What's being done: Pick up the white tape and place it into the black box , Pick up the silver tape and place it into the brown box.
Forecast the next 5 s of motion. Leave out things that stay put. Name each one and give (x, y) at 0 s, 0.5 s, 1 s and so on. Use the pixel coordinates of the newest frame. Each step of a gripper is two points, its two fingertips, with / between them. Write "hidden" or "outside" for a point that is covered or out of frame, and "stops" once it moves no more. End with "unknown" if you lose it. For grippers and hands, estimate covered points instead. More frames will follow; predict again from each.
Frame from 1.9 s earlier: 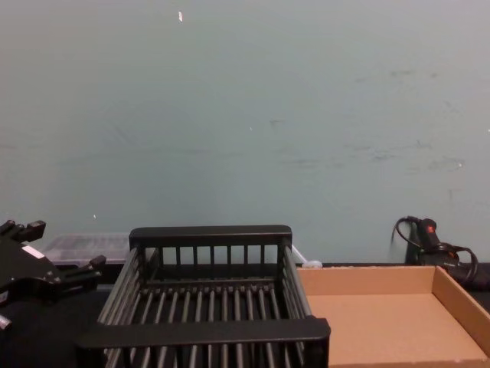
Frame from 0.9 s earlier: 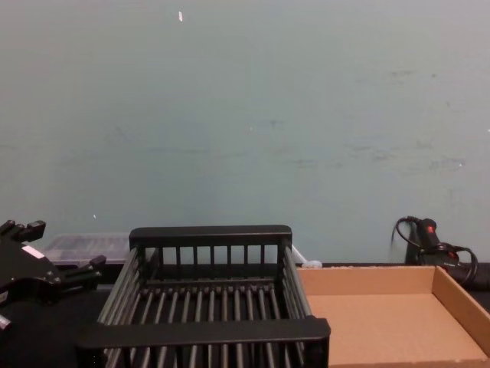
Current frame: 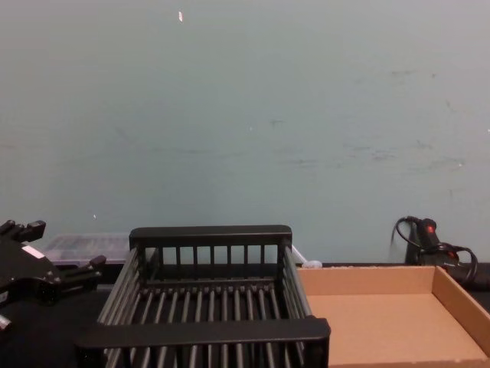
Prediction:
white tape roll: hidden hidden (462, 338) (407, 303) (343, 271) (291, 260) (267, 260) (245, 301) (245, 334) (250, 337) (250, 337)
right gripper: outside outside (481, 317)/(486, 311) (424, 281)/(430, 273) (357, 247)/(364, 239) (306, 236)/(313, 229) (283, 237)/(290, 229) (271, 238)/(283, 227) (263, 243)/(290, 223) (255, 247)/(297, 219) (271, 243)/(318, 212)

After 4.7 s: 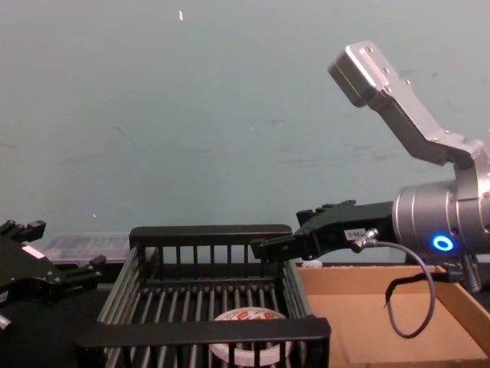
right gripper: (253, 248)/(299, 218) (283, 239)/(330, 209) (332, 263)/(376, 229) (360, 309)/(400, 284) (383, 358)/(418, 345) outside outside outside outside outside outside

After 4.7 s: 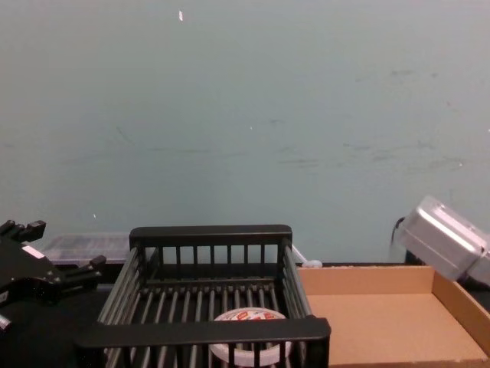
silver tape roll: hidden hidden hidden hidden hidden (408, 341) (416, 304) (416, 302) (412, 338) stops
right gripper: outside outside outside outside outside (407, 324)/(417, 313) (416, 288)/(427, 280) (416, 287)/(428, 278) (413, 289)/(431, 278) (406, 293)/(439, 274) (399, 297)/(446, 271)

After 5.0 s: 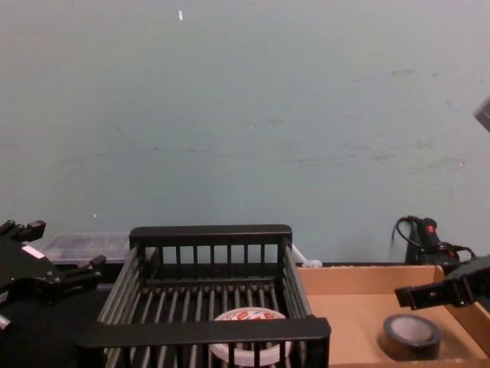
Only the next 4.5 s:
right gripper: (399, 297)/(446, 271) (410, 272)/(461, 247) (422, 280)/(473, 241) (429, 284)/(482, 237) stops

